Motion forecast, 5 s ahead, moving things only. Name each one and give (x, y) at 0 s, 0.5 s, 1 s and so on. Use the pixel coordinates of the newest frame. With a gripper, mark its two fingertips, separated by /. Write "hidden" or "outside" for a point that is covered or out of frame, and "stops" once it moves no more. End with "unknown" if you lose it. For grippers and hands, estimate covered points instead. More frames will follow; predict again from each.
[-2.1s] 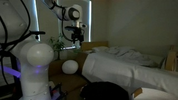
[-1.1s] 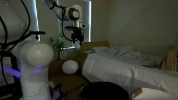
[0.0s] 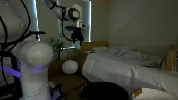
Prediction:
gripper: (80, 45)/(74, 44) (81, 45)/(75, 44) (87, 41)/(80, 41) (94, 41)/(87, 41) (100, 45)/(94, 44) (99, 45)/(94, 44) (99, 45)/(94, 44) (100, 52)/(95, 51) (103, 64)/(99, 61) (105, 71)/(102, 67) (103, 79)/(103, 74)

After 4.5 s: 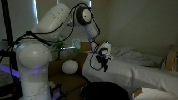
gripper: (104, 72)/(102, 68) (103, 79)/(103, 74) (102, 81)/(104, 76) (95, 80)/(99, 77) (95, 80)/(99, 77) (95, 86)/(99, 83) (97, 93)/(100, 90) (95, 97)/(98, 94) (96, 95)/(97, 94) (97, 92)/(97, 92) (98, 89)/(98, 88)

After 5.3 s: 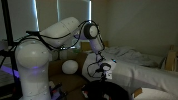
black garment: (105, 91) (106, 89) (106, 88) (107, 86) (107, 86) (108, 87) (116, 87) (123, 83) (127, 76) (139, 65) (151, 61)
gripper: (99, 86)/(99, 85) (100, 81)/(101, 80) (101, 77)/(102, 76) (103, 73)/(104, 72) (105, 76)/(105, 75) (105, 77)/(105, 76) (120, 79)/(120, 79) (127, 68)/(126, 68) (133, 53)/(131, 53) (146, 35)/(144, 36) (165, 13)/(161, 14)

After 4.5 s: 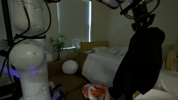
black garment: (140, 64) (152, 61) (164, 57) (168, 62) (168, 71) (169, 77) (166, 83) (162, 89) (159, 95) stops
gripper: (148, 33)/(145, 34) (166, 12)/(162, 13) outside outside outside outside outside outside outside outside outside

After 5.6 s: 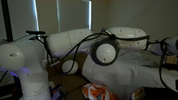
gripper: outside outside outside/(171, 75) (168, 75)/(156, 72) (166, 68)/(155, 66) (166, 48)/(156, 48) (160, 29)/(152, 31) (153, 18)/(146, 21) (137, 25)/(132, 26) (125, 33)/(121, 34) (120, 43)/(118, 44)

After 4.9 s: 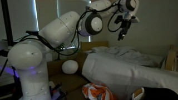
gripper: (121, 40)/(119, 41) (118, 51)/(116, 52) (117, 61)/(115, 62) (120, 71)/(120, 71) (116, 78)/(120, 77) (120, 78)/(126, 78) (125, 81)/(133, 83) (129, 81)/(139, 84) (130, 82)/(140, 84) (123, 82)/(132, 84) (120, 87)/(129, 91)

